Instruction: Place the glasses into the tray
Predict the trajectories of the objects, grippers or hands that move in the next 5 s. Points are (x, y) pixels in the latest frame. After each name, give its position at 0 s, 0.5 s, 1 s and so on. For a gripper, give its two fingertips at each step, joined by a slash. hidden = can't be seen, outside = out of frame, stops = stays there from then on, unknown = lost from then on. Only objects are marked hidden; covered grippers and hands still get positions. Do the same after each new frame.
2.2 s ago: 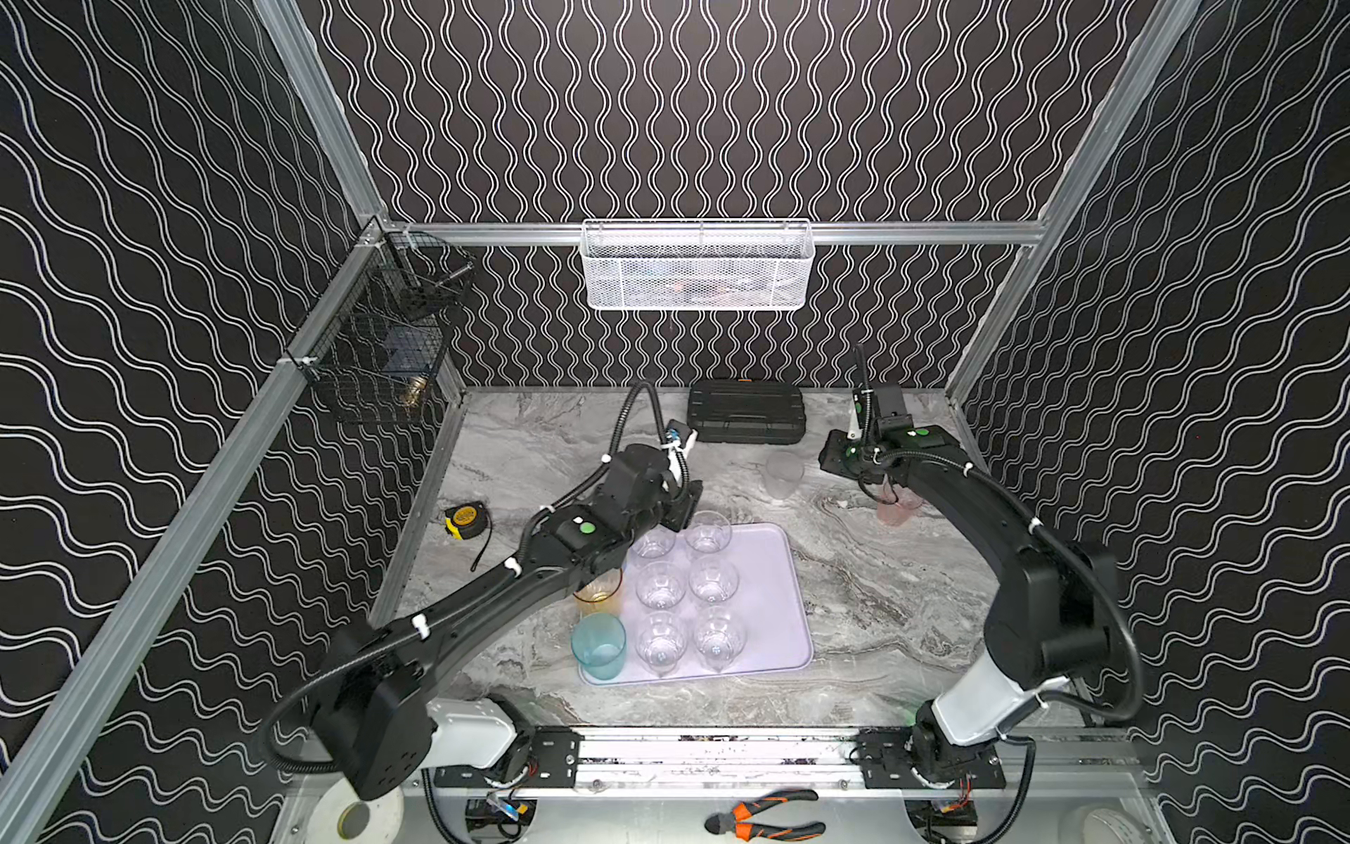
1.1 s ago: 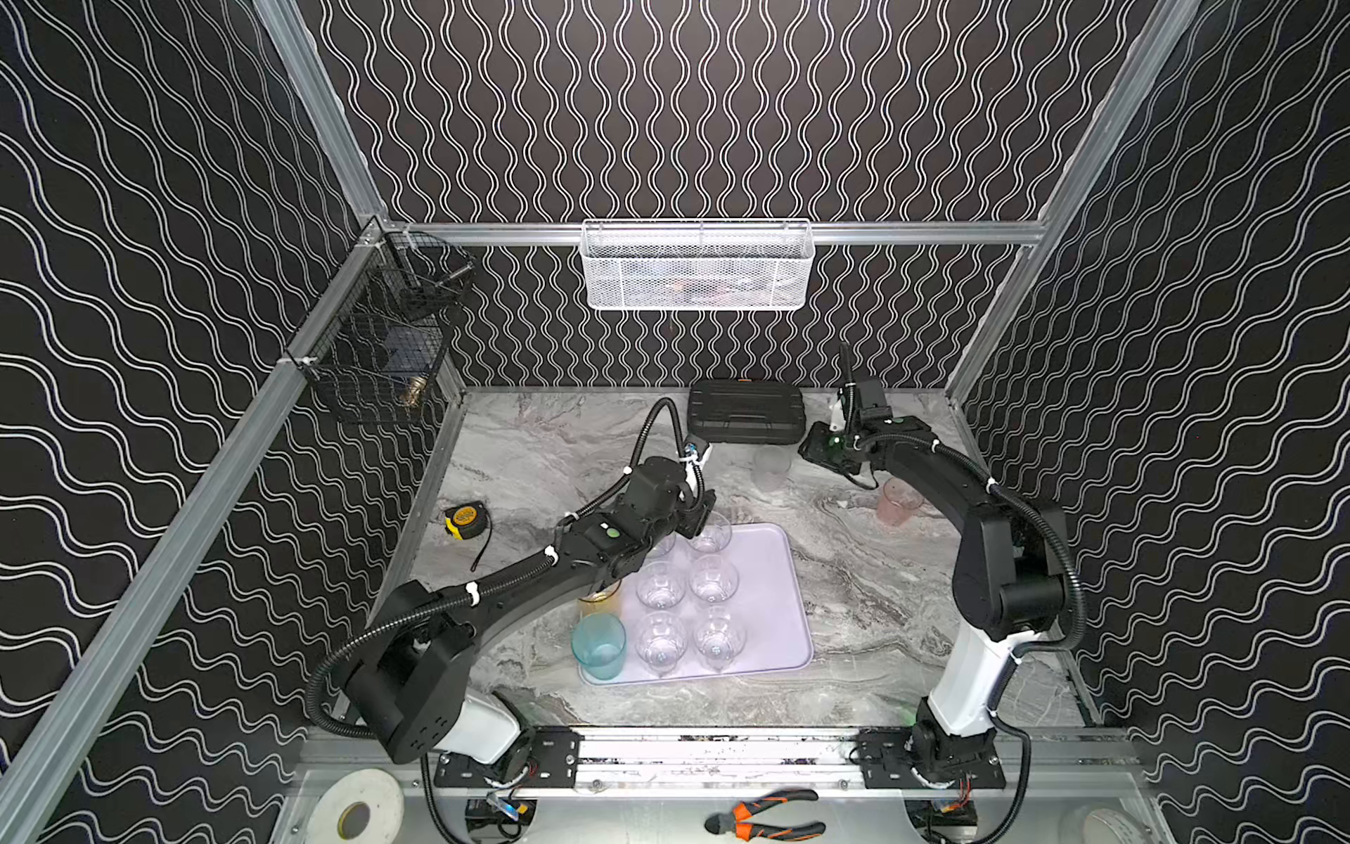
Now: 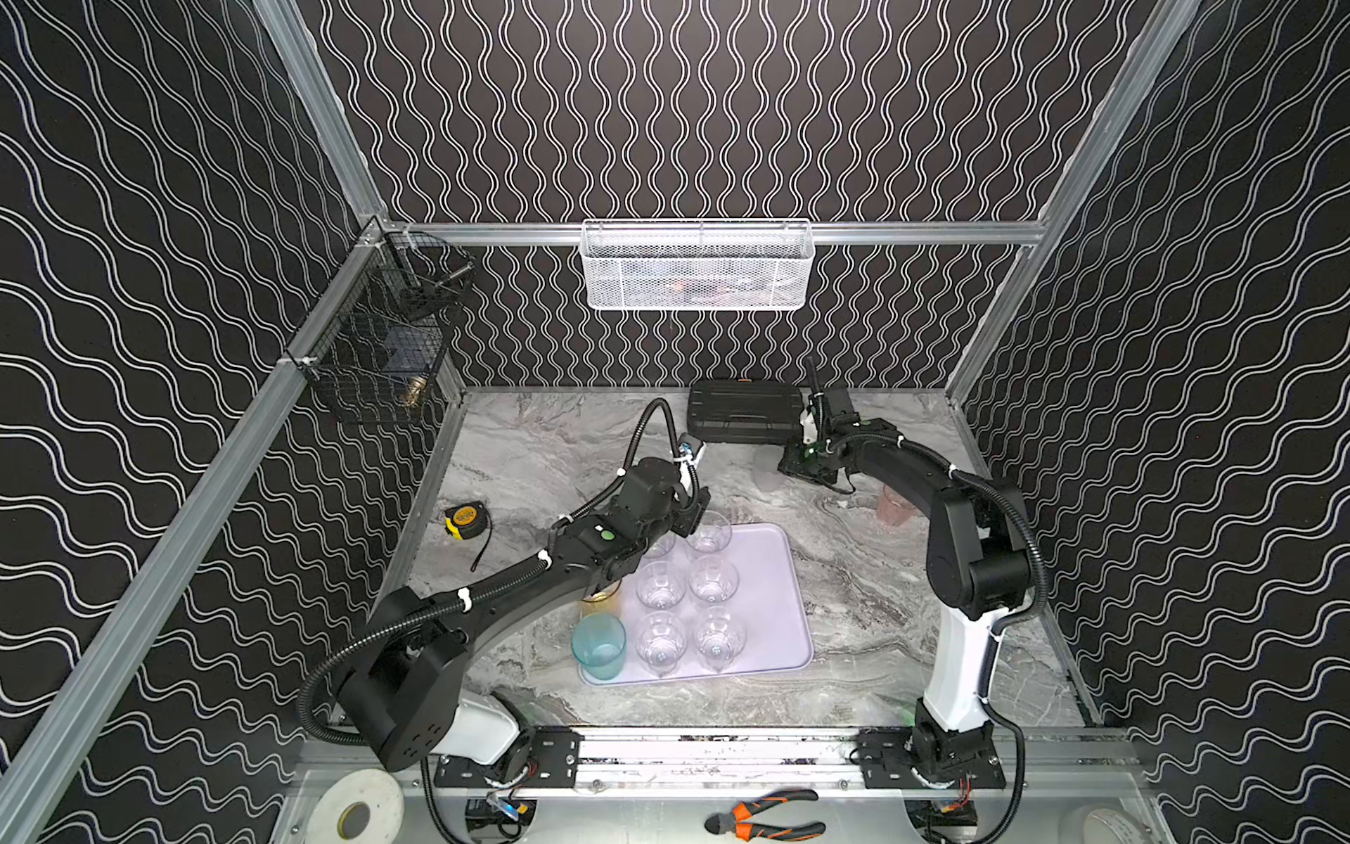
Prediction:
frosted glass: hidden hidden hidden (861, 447) (860, 443) (858, 423) (856, 403) (809, 453) (785, 503) (774, 522) (764, 535)
robot's left gripper: (673, 472)/(705, 490) (672, 471)/(704, 488) (670, 471)/(703, 488) (669, 469)/(702, 487) (674, 474)/(706, 491) (678, 477)/(709, 495) (671, 474)/(703, 492) (660, 448)/(696, 465) (654, 475)/(689, 490) (667, 495)/(700, 511) (673, 496)/(705, 513)
robot's right gripper: (778, 468)/(793, 473) (780, 476)/(789, 479) (780, 476)/(790, 478) (806, 426)/(828, 432) (877, 427)/(899, 438) (879, 447)/(884, 450) (876, 411)/(878, 412) (809, 426)/(812, 426) (810, 512)/(812, 511) (797, 527)/(800, 526) (782, 533)/(784, 533)

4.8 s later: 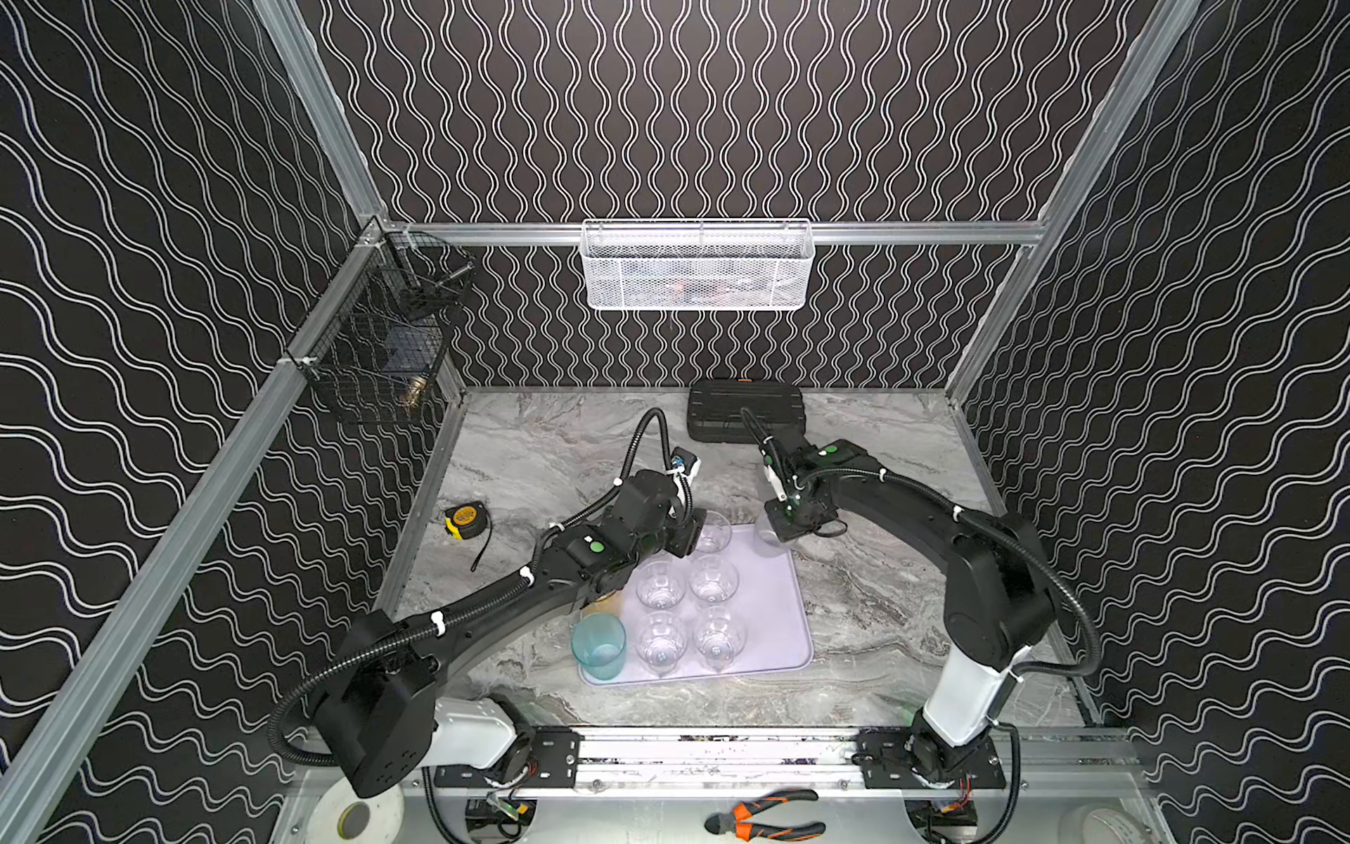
frosted glass: (776, 477) hidden hidden hidden (776, 477) (785, 469) (808, 486) (804, 555) (770, 592) (764, 583) (764, 579)
robot's left gripper: (673, 497)/(705, 513) (674, 496)/(706, 513) (675, 493)/(707, 511) (702, 503)/(732, 525) (710, 505)/(739, 529) (707, 503)/(736, 526) (696, 489)/(727, 512) (690, 505)/(723, 526) (680, 518)/(712, 539) stops
robot's right gripper: (789, 530)/(791, 529) (778, 531)/(780, 530) (774, 510)/(792, 504) (792, 470)/(814, 473) (784, 481)/(798, 484) (798, 470)/(800, 471) (841, 486)/(843, 486) (829, 576)/(832, 575) (788, 585)/(790, 585) (782, 576)/(785, 575) (779, 533)/(806, 527)

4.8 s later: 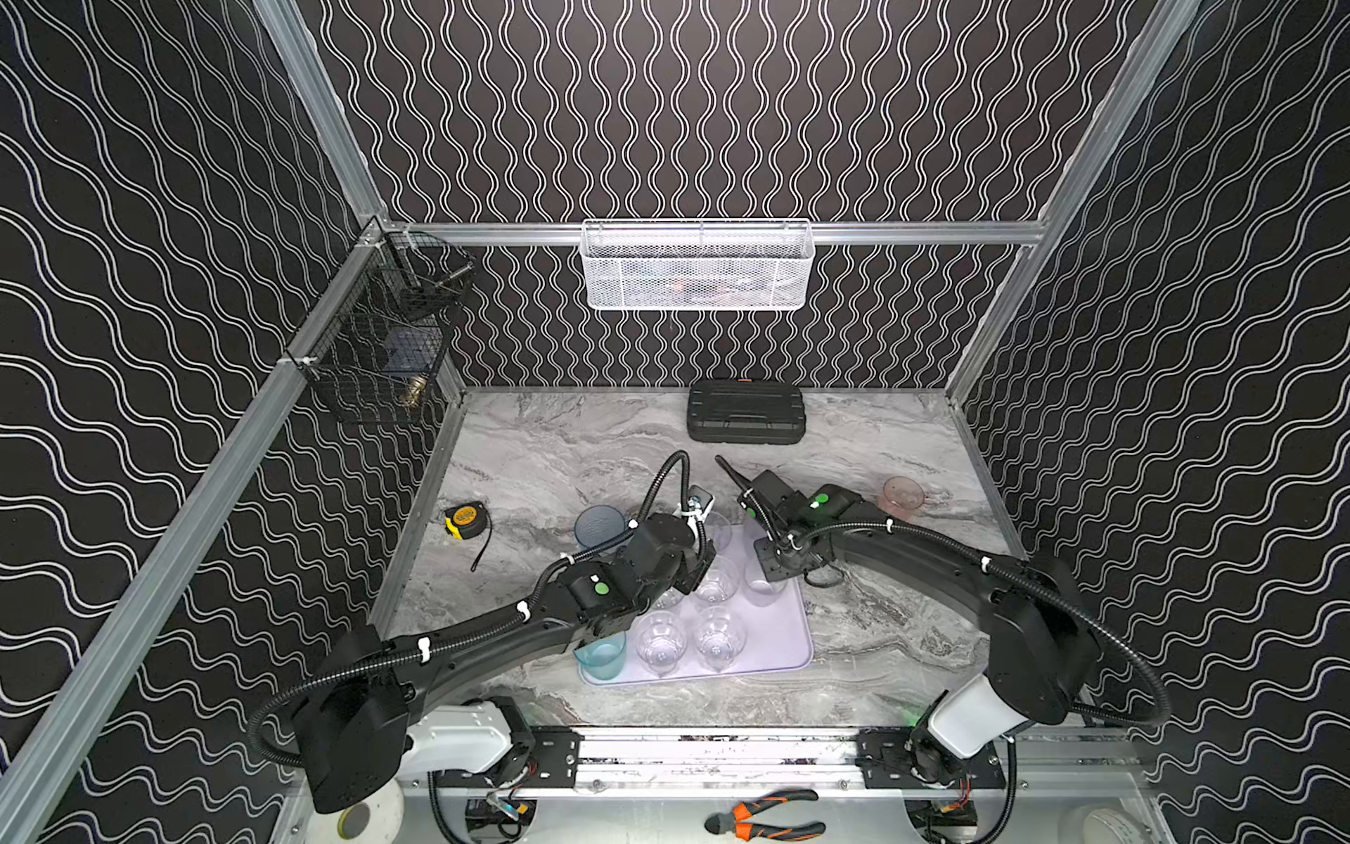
pink glass: (899, 500) (899, 500) (899, 500) (895, 502) (879, 487) (848, 517) (820, 572) (791, 627) (783, 637) stops
robot's left gripper: (678, 523)/(711, 544) (708, 509)/(739, 532) (741, 520)/(768, 548) (742, 525)/(768, 555) (733, 511)/(760, 542) (691, 511)/(719, 542) (666, 538)/(698, 563) (665, 551)/(697, 573) (661, 551)/(693, 574) (660, 550)/(692, 572) (644, 524)/(680, 546)
robot's right gripper: (775, 565)/(792, 560) (841, 489)/(869, 493) (912, 492)/(937, 508) (905, 508)/(916, 516) (896, 497)/(898, 498) (835, 488)/(837, 489) (801, 548)/(803, 547) (808, 620)/(810, 619) (799, 632)/(802, 631) (790, 633)/(805, 626) (798, 535)/(826, 530)

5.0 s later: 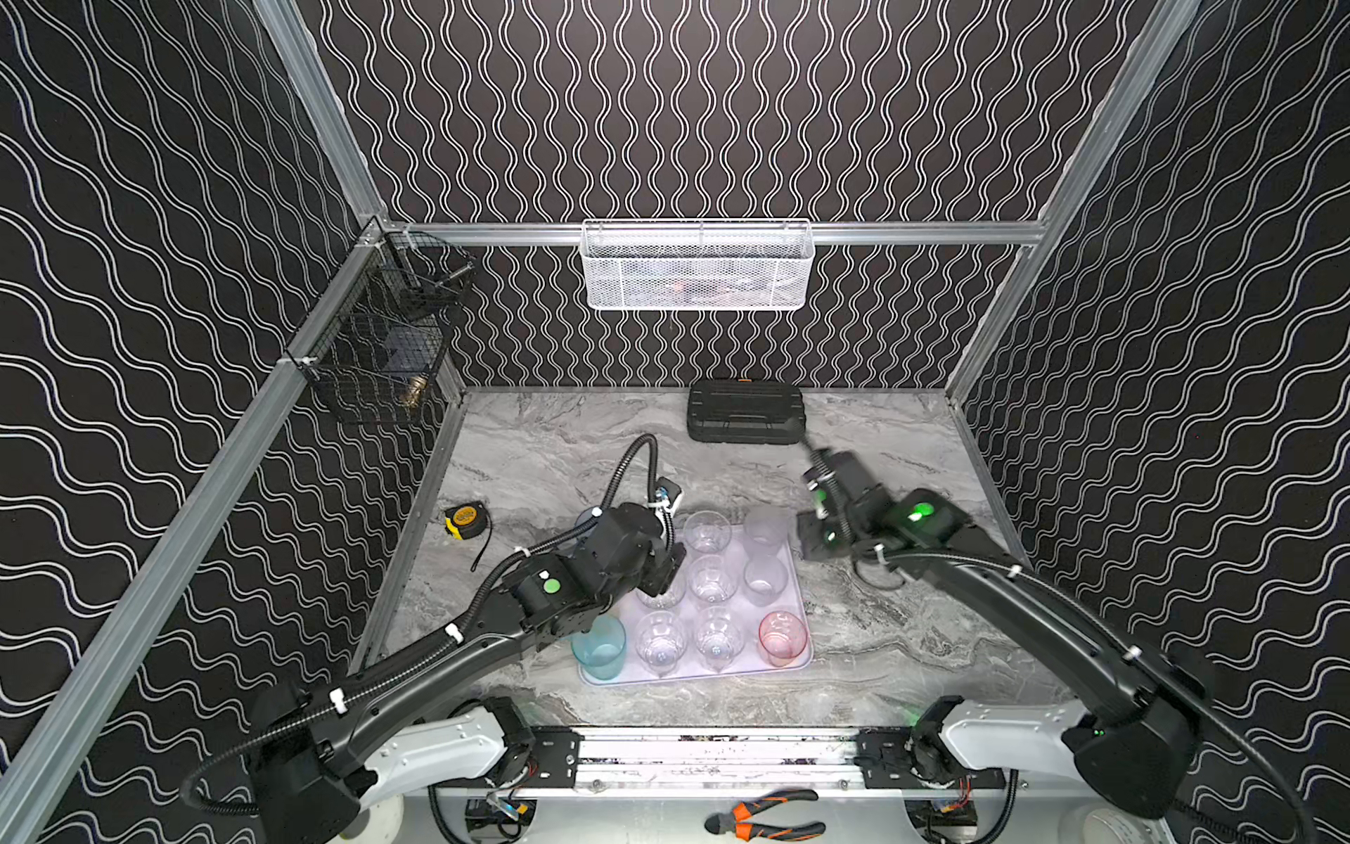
robot's left gripper: (644, 524)/(680, 546) (505, 459)/(545, 447) (467, 518)/(505, 499) (482, 528)/(521, 512) (497, 530)/(536, 518) (504, 524)/(544, 514) (505, 531)/(545, 522) (509, 520)/(549, 513) (514, 519)/(553, 513) (522, 511)/(561, 506) (521, 511)/(567, 507)
robot's right gripper: (798, 535)/(826, 530) (865, 479)/(914, 488) (888, 541)/(935, 552) (882, 545)/(930, 552) (883, 553)/(932, 559) (875, 547)/(924, 553) (870, 543)/(918, 547) (863, 542)/(911, 543) (859, 540)/(908, 539) (859, 562)/(907, 563) (857, 565)/(908, 566)

